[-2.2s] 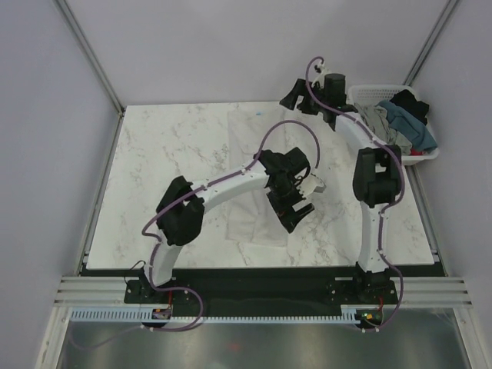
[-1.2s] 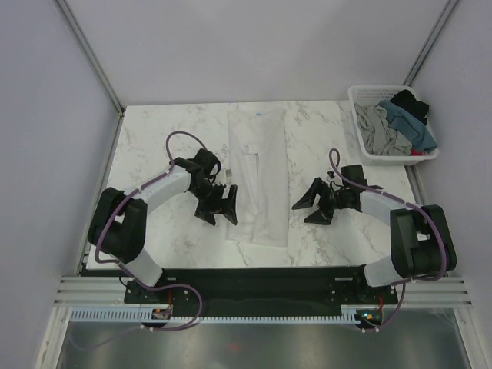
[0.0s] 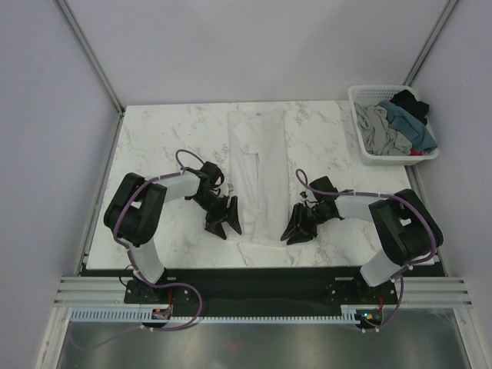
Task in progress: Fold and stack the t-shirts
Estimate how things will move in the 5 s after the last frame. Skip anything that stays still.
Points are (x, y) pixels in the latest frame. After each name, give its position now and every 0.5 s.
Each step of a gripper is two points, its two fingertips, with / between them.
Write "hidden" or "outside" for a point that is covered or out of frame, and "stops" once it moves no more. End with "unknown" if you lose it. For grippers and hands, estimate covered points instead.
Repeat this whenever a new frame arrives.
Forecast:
white t-shirt: (258, 178) (258, 178) (258, 171) (258, 154) (258, 151) (258, 150) (258, 150) (258, 150) (257, 151) (257, 154) (257, 163)
robot's left gripper: (226, 238)/(241, 233) (231, 237)/(237, 235) (234, 229)/(234, 229) (235, 180)/(235, 180) (234, 160)/(236, 160) (219, 154)/(238, 153) (222, 193)/(239, 188) (229, 191)/(242, 186) (236, 190)/(236, 190) (234, 181)/(234, 181) (229, 192)/(229, 192)
robot's right gripper: (281, 239)/(287, 243) (281, 241)/(283, 242) (281, 216)/(281, 216) (284, 166)/(284, 166) (277, 150)/(277, 150) (288, 141)/(299, 144) (289, 177)/(299, 181) (286, 180)/(294, 185) (285, 184)/(286, 184) (289, 176)/(289, 176) (292, 185)/(292, 185)

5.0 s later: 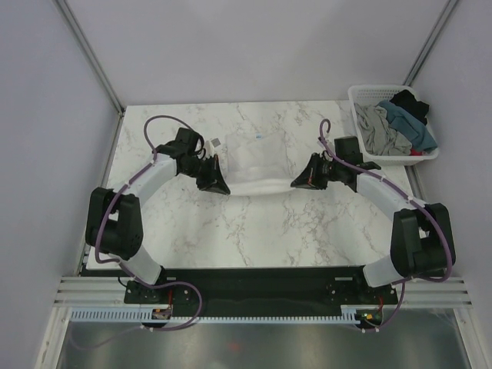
white t-shirt: (258, 164) (258, 159) (256, 144) (257, 137) (258, 135) (258, 135) (254, 138) (244, 146) (208, 156) (162, 156) (137, 155)
robot's left gripper: (228, 192)/(228, 192) (231, 162)/(231, 162) (234, 135)/(234, 135) (215, 108)/(235, 106) (222, 135)/(238, 132) (228, 141)/(243, 138) (238, 143)/(247, 141) (237, 146)/(237, 146) (186, 155)/(186, 155) (132, 160)/(132, 160) (116, 159)/(116, 159)
robot's right gripper: (292, 185)/(292, 185) (286, 156)/(286, 156) (280, 137)/(280, 137) (280, 114)/(298, 115) (272, 125)/(284, 129) (263, 137)/(274, 142) (263, 137)/(274, 142) (268, 135)/(280, 140) (291, 122)/(305, 125) (297, 128)/(311, 132) (300, 131)/(315, 135)

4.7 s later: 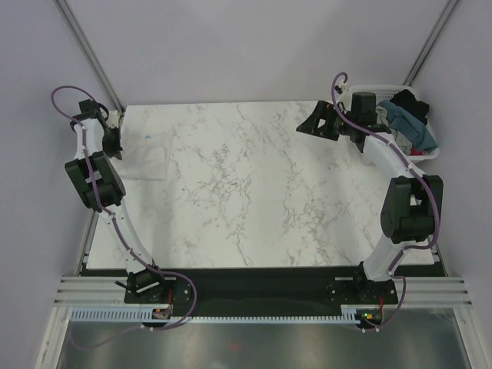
white t-shirt: (141, 156) (134, 154) (132, 154) (132, 153) (132, 153) (132, 153) (132, 153) (127, 154) stops
robot's left gripper: (120, 158)/(120, 158) (113, 157)/(113, 157) (113, 160)/(113, 160) (105, 157)/(125, 154) (150, 116)/(169, 117) (171, 147)/(184, 144) (166, 151)/(181, 148) (153, 152)/(170, 150) (159, 145)/(176, 144) (181, 104)/(204, 107) (176, 118)/(201, 122)
robot's right gripper: (298, 130)/(312, 133) (302, 131)/(317, 136) (303, 131)/(318, 136) (307, 133)/(322, 138) (322, 134)/(340, 139) (338, 141)/(355, 149) (343, 143)/(360, 152) (344, 142)/(360, 152) (347, 143)/(363, 153) (390, 160)/(413, 173) (396, 153)/(422, 166)

